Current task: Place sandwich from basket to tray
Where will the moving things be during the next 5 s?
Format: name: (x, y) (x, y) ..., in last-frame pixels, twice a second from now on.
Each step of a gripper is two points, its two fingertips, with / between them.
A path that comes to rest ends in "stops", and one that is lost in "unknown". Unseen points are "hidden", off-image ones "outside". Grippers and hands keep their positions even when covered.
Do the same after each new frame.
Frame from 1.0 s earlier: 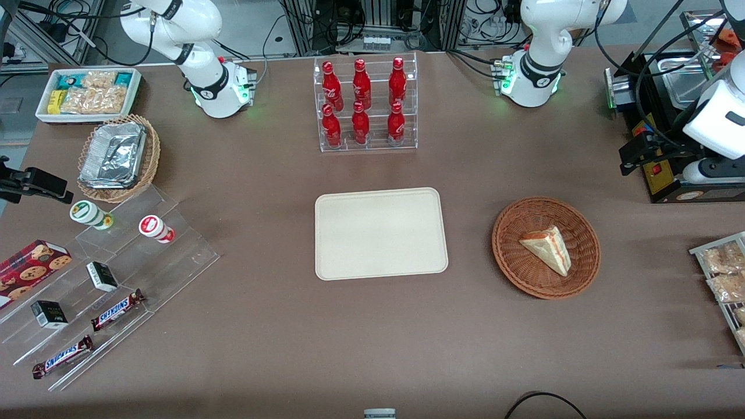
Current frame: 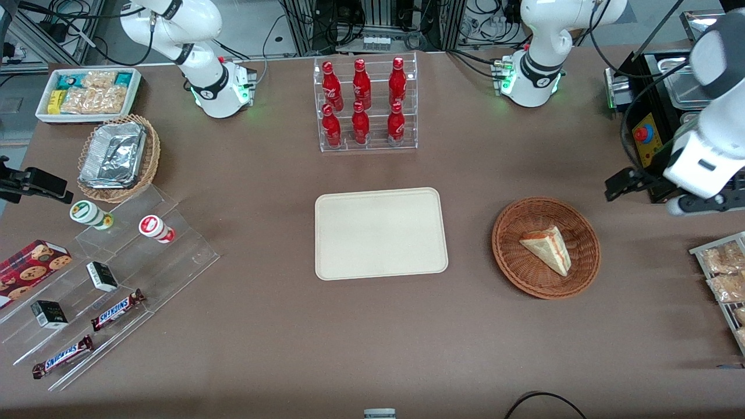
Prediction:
triangular sandwich: (548, 249) (548, 249) (548, 249) (548, 249) (548, 249) (555, 244) (496, 236) (430, 229) (387, 228) (372, 230) (372, 230)
gripper: (609, 198)/(651, 192) (580, 221)/(609, 203) (556, 238)/(579, 217) (545, 246)/(566, 225) (540, 251)/(557, 232) (550, 243)/(558, 234) (532, 217)/(538, 213) (423, 204)/(430, 202) (374, 214)/(380, 214) (369, 219)/(375, 218) (359, 222)/(384, 220)

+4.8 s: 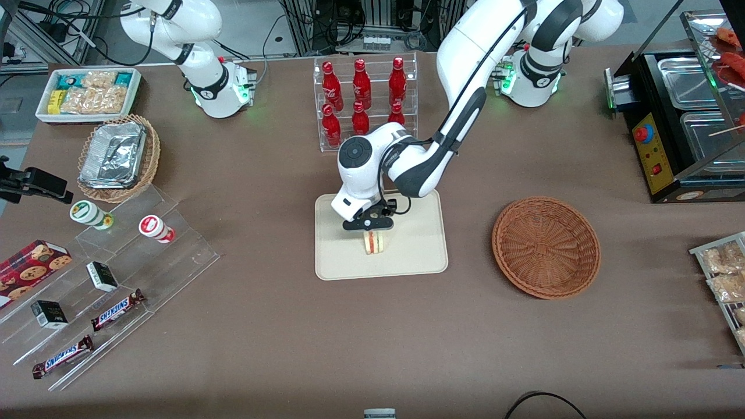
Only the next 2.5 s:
gripper: (366, 221)/(382, 220) (356, 214)/(389, 210) (412, 204)/(452, 192) (518, 182)/(564, 170) (599, 162)/(648, 158) (631, 163)/(681, 160)

